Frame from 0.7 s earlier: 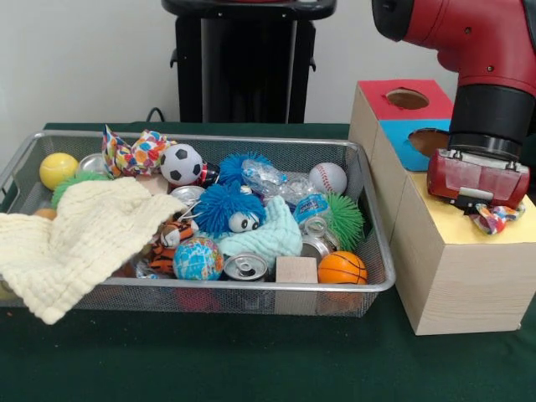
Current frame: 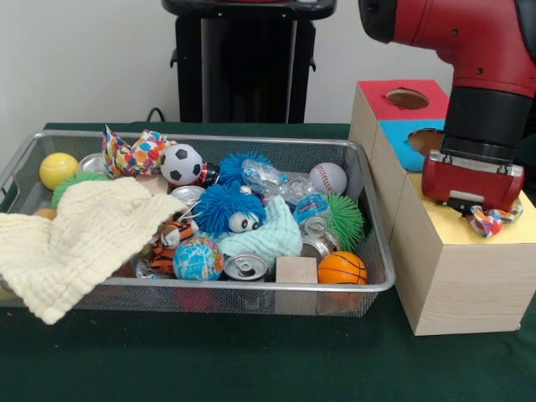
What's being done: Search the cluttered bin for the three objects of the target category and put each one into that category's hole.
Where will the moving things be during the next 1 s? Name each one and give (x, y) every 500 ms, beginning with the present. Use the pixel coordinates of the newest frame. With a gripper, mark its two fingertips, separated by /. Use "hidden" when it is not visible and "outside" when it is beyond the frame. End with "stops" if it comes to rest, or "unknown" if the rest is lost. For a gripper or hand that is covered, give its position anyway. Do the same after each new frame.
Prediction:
gripper: (456, 262)/(456, 262) (454, 245)/(454, 245) (459, 230)/(459, 230)

